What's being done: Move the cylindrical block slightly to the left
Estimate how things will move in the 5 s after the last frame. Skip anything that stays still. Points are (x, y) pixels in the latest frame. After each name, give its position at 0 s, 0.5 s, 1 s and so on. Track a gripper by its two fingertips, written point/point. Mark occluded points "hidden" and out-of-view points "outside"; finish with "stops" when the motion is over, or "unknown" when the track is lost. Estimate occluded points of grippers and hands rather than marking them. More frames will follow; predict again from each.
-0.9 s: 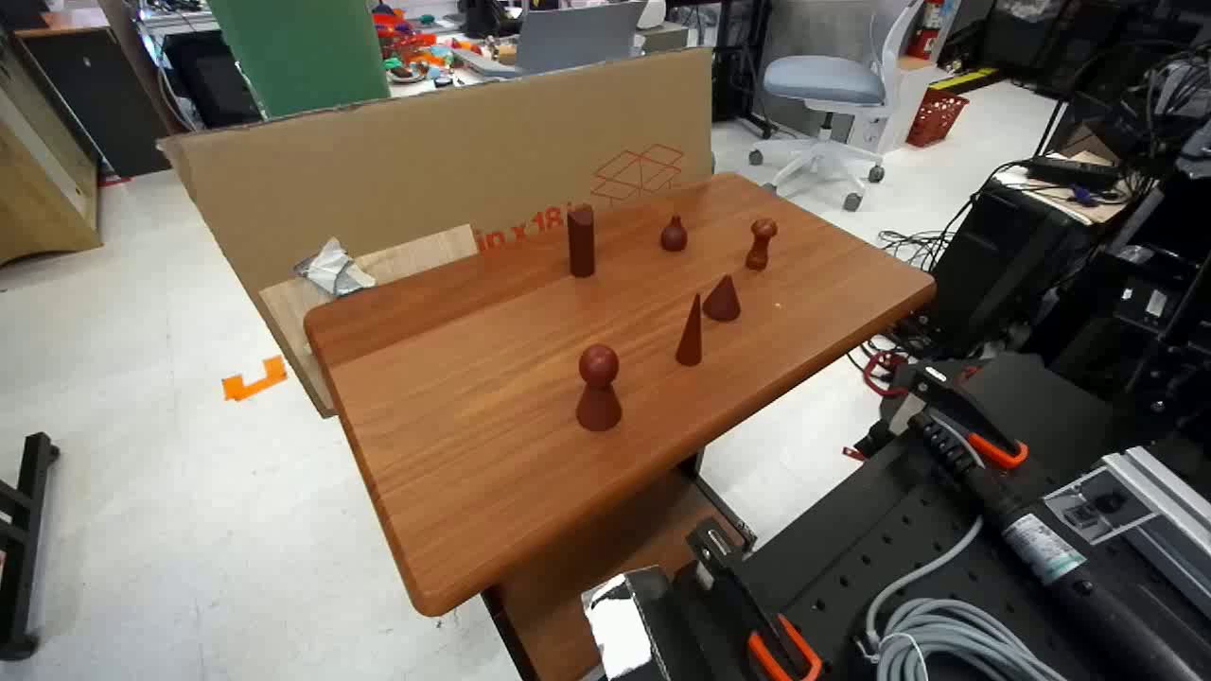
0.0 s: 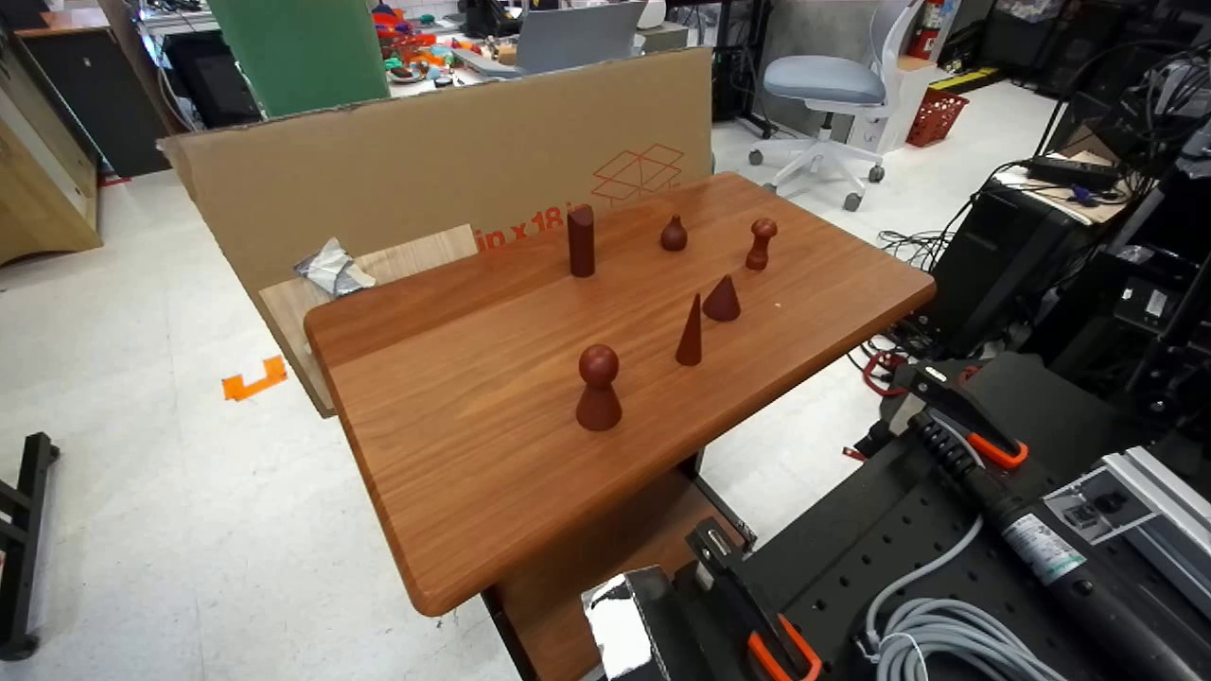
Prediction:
robot gripper: outside outside outside outside outside (545, 47)/(649, 38) (543, 93)/(641, 80) (541, 169)/(630, 149) (551, 209)/(631, 185) (540, 235)/(617, 209) (546, 239)/(601, 219)

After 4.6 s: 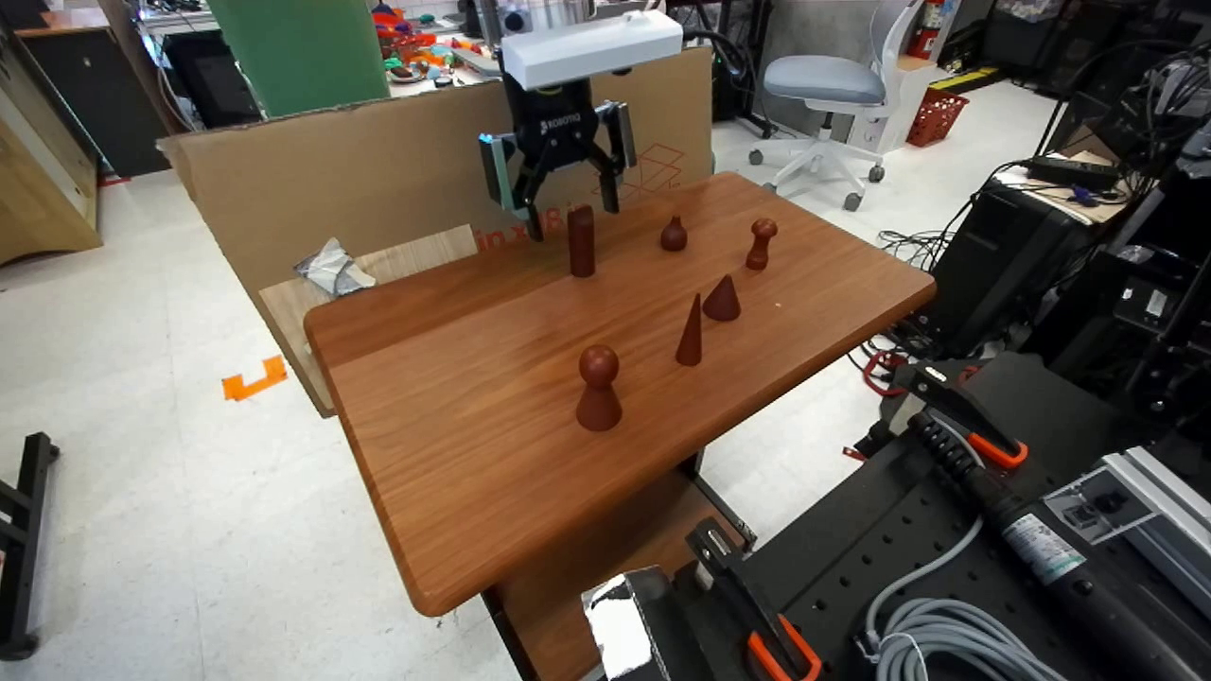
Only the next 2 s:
dark brown cylindrical block: (581, 240) (577, 242) (570, 250) (547, 294) (537, 312)
robot gripper: (537, 240)/(613, 214) (548, 239)/(598, 221) (554, 245)/(581, 233) (527, 288)/(560, 274) (515, 308)/(551, 289)

